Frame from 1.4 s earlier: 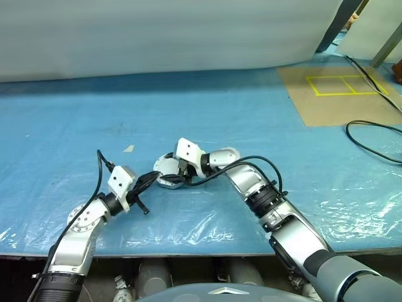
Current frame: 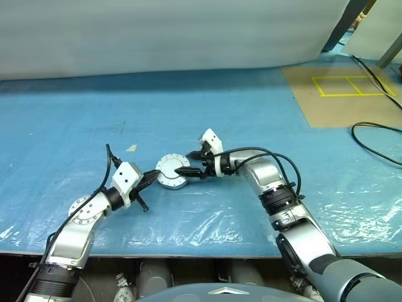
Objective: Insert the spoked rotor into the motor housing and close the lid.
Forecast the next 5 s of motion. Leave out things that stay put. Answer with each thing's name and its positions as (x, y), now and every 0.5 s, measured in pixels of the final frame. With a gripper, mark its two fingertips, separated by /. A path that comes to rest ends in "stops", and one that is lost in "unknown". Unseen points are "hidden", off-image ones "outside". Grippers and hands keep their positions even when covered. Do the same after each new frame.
round silver motor housing with lid: (173, 171) (172, 172) (170, 172) (168, 159) (172, 124) (168, 121) (159, 125) (155, 129) (136, 132) (100, 141) (87, 147)
left gripper: (160, 171)/(147, 210) (159, 170)/(146, 210) (153, 167)/(144, 204) (143, 156)/(141, 187) (146, 142)/(141, 162) (154, 126)/(150, 143) (156, 120)/(154, 136) (156, 116)/(155, 131) (136, 120)/(136, 134) (95, 130)/(100, 141) (75, 135)/(82, 148)
right gripper: (175, 171)/(186, 156) (174, 168)/(179, 170) (171, 168)/(175, 174) (171, 154)/(175, 162) (176, 121)/(178, 130) (173, 119)/(173, 129) (164, 122)/(165, 132) (160, 126)/(161, 135) (159, 122)/(162, 132) (157, 118)/(163, 129) (153, 124)/(160, 133)

